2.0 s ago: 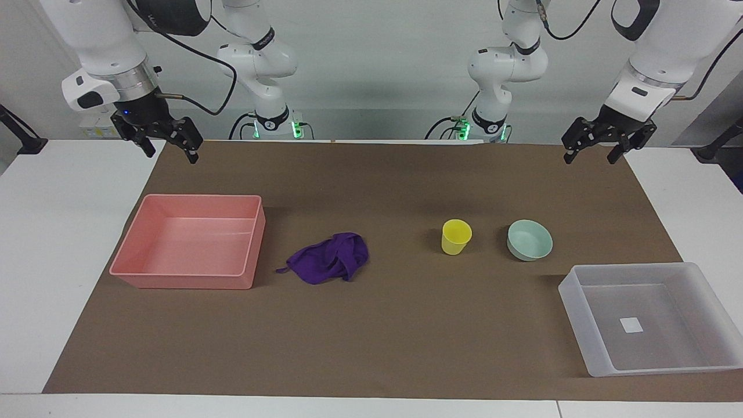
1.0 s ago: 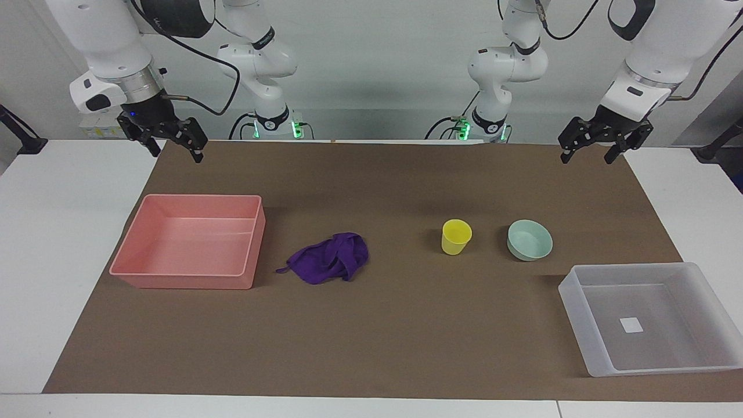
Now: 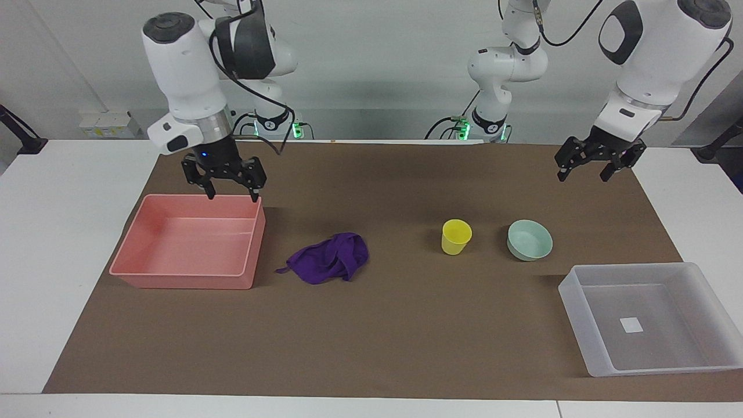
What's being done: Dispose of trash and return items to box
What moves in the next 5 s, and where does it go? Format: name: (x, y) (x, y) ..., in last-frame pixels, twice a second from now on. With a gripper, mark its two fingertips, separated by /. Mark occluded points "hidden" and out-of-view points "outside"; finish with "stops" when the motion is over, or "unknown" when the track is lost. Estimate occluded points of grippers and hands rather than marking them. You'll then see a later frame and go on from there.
purple cloth: (329, 258) (329, 258) (329, 258) (329, 258) (327, 260) (325, 261) (302, 232) (238, 206) (202, 208) (205, 226) (207, 247)
pale green bowl: (529, 240) (529, 240) (529, 240) (529, 240) (529, 240) (528, 251) (576, 249) (637, 290) (653, 318) (645, 328) (634, 326)
robot's left gripper: (564, 177)/(603, 177) (557, 213)/(593, 212) (545, 236)/(578, 234) (533, 246)/(563, 245) (533, 251)/(554, 249) (548, 250)/(548, 250) (597, 244)/(598, 244) (657, 282)/(658, 281) (672, 311)/(673, 311) (664, 322)/(664, 321) (651, 319)/(653, 319)
robot's right gripper: (213, 196)/(253, 199) (280, 240)/(317, 241) (318, 249)/(352, 247) (321, 257)/(353, 252) (328, 258)/(345, 256) (332, 254)/(335, 254) (299, 225)/(302, 225) (235, 198)/(239, 198) (197, 199)/(201, 199) (202, 221)/(205, 222) (208, 240)/(211, 240)

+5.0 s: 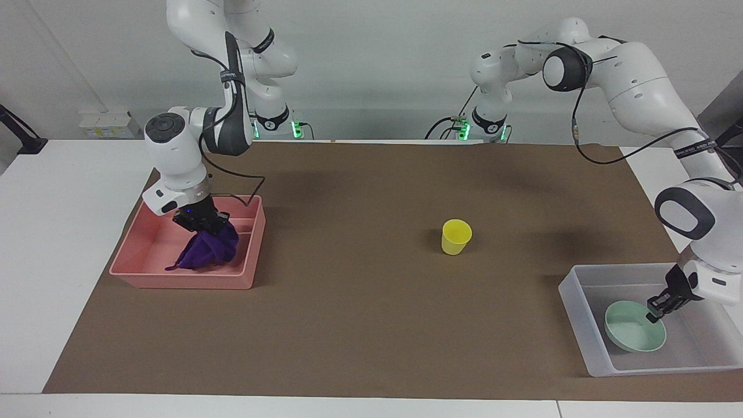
yellow cup: (456, 237) (456, 237) (456, 237) (456, 237) (456, 237) (456, 237) (460, 237) (483, 242) (551, 256) (606, 276) (634, 306)
robot's left gripper: (653, 320)/(655, 319) (648, 319)/(663, 313) (609, 278)/(642, 274) (518, 242)/(552, 243) (469, 236)/(501, 238) (455, 236)/(485, 238) (460, 238)/(466, 239) (494, 243)/(495, 243) (564, 256)/(566, 256) (626, 272)/(627, 271) (652, 304)/(653, 304)
robot's right gripper: (208, 239)/(211, 239) (198, 242)/(217, 243) (183, 227)/(218, 230) (156, 174)/(195, 180) (149, 146)/(190, 151) (163, 149)/(202, 153) stops

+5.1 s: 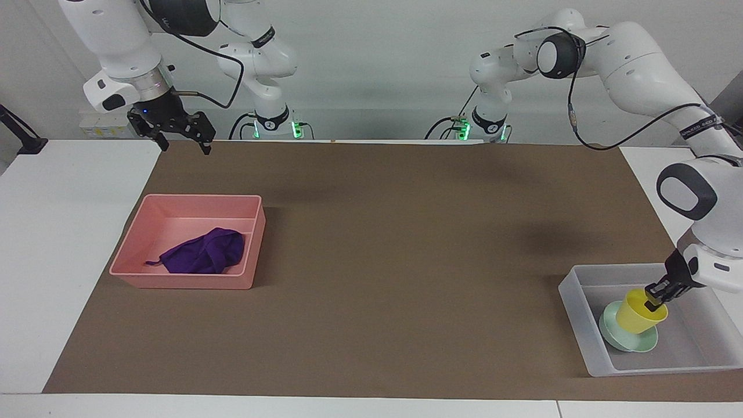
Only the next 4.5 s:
yellow cup: (640, 311) (647, 323) (644, 324) (634, 319) stops
robot's left gripper: (653, 308)/(653, 308) (658, 319)/(659, 318) (656, 320)/(656, 320) (645, 314)/(646, 314) (642, 315)/(656, 311) (632, 293)/(667, 290) (564, 231)/(605, 235) (563, 188)/(607, 192) (553, 173)/(597, 179) (559, 162)/(601, 167)

